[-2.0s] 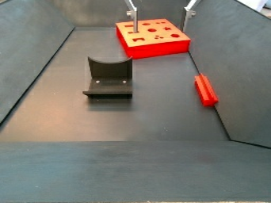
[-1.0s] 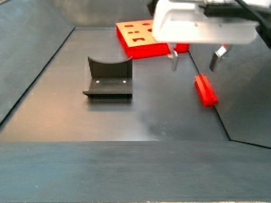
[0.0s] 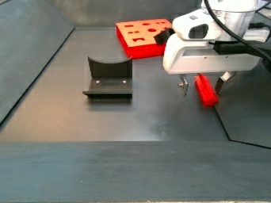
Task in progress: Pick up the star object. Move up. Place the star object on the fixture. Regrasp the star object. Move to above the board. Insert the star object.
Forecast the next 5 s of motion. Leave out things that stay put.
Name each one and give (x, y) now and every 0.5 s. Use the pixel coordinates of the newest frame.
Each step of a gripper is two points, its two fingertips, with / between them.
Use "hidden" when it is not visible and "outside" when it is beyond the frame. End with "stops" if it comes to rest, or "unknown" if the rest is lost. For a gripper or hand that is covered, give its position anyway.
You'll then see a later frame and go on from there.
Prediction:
red star-shaped peg: (206, 90) (201, 90) (197, 90) (193, 89) (192, 89) (191, 88) (191, 86) (193, 82) (193, 74) (198, 57) (204, 40)
gripper: (185, 94)/(215, 92) (180, 95)/(211, 93) (169, 97)/(201, 95) (167, 101)/(199, 99) (171, 102)/(203, 102) (183, 93)/(197, 93) (183, 91)/(197, 92) (183, 90)/(196, 91) (185, 78)/(199, 79) (187, 63)/(203, 64) (192, 45)/(209, 46)

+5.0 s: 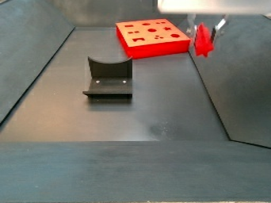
red star-shaped peg: (204, 40) (207, 22) (185, 23) (170, 23) (154, 23) (140, 22) (128, 20) (117, 19) (112, 31) (111, 51) hidden
gripper: (192, 45)/(209, 46) (195, 27)/(213, 28) (176, 29)/(192, 29) (158, 30)/(174, 30) (141, 30)/(157, 31) (131, 27)/(148, 28) (120, 26)/(138, 26) (109, 26)/(126, 25) (101, 31)/(118, 30) (103, 57)/(118, 56) (103, 76)/(117, 75)

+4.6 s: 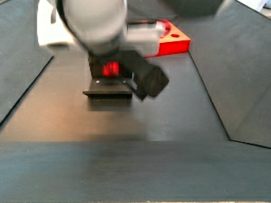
red star-shaped peg: (111, 56) hidden hidden hidden hidden (109, 72) stops
gripper: (103, 60)/(118, 60) (102, 78)/(116, 77) (93, 77)/(123, 76) (88, 57)/(122, 56) (85, 34)/(121, 32) (88, 8)/(123, 5) (89, 8)/(124, 4) (88, 10)/(124, 5) (88, 8)/(125, 5) stops

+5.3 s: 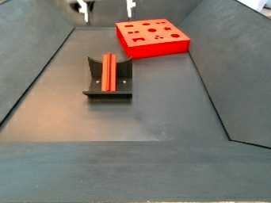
red star-shaped peg: (109, 72) (109, 72) (109, 72) (107, 68) (95, 45) (82, 19) (93, 4) hidden hidden hidden hidden
gripper: (92, 23)/(128, 20) (96, 48)/(129, 44) (97, 66)/(128, 63) (102, 65)/(116, 64) (88, 42)/(104, 42) (75, 12)/(93, 12) outside outside outside outside outside

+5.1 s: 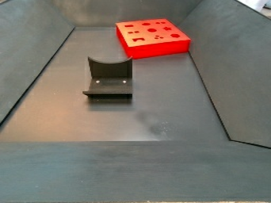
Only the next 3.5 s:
red star-shaped peg: hidden (166, 1) (167, 6) (168, 14) (168, 15) (168, 15) (169, 15) (166, 20)
gripper: outside outside (162, 1)/(172, 2) (163, 9)/(173, 10) (163, 10)/(173, 11) (163, 10)/(172, 11) (164, 10)/(174, 11) (163, 14)/(172, 15)

